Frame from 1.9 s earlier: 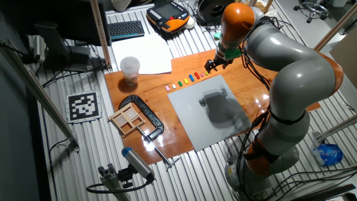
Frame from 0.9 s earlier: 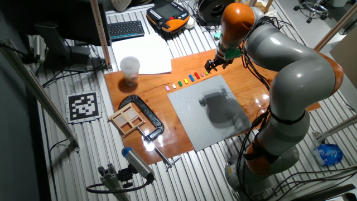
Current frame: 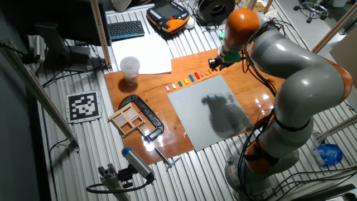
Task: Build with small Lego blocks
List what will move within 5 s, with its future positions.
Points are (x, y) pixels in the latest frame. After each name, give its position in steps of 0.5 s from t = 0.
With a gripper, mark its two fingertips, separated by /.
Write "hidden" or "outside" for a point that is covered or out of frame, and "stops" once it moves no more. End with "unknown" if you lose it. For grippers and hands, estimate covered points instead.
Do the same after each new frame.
gripper: (212, 70)/(220, 70) (216, 68)/(221, 68) (217, 64)/(222, 63) (218, 59)/(223, 58) (217, 57)/(222, 56) (216, 56)/(221, 55) (217, 55)/(219, 55) (217, 55)/(219, 55) (217, 55)/(219, 55) (216, 57)/(220, 55) (215, 59)/(219, 57)

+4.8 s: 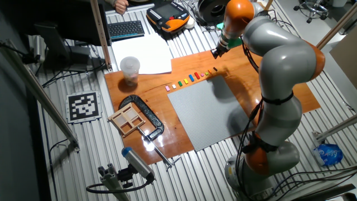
gripper: (215, 58)/(219, 57) (215, 61)/(219, 59) (216, 63)/(220, 61) (217, 62)/(219, 62) (217, 62)/(218, 62) (215, 64)/(218, 63) (214, 65)/(218, 63) (214, 66)/(217, 64) (214, 67)/(217, 65) stops

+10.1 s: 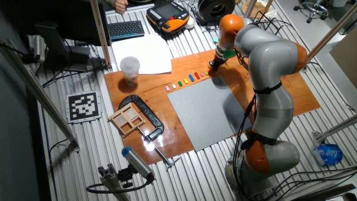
dark brown Lego brick: (215, 69) (216, 71) (218, 74) (220, 76) (220, 77) stops
gripper: (215, 69)/(216, 69) (216, 71)/(217, 70) (218, 74)/(219, 74) (219, 76)/(220, 76) stops

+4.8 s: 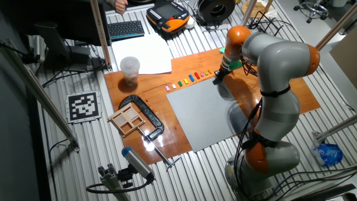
orange Lego brick: (210, 71) hidden hidden hidden hidden (210, 71) (210, 71) (209, 71) (211, 72) (214, 73) (216, 76)
gripper: (219, 79)/(221, 78) (218, 78)/(222, 76) (215, 77)/(219, 75) (211, 74)/(215, 73) (208, 73)/(212, 71) (208, 72)/(212, 70) (208, 72)/(211, 71) (209, 72)/(210, 71) (211, 72)/(212, 71) (214, 74)/(215, 73) (216, 76)/(217, 76)

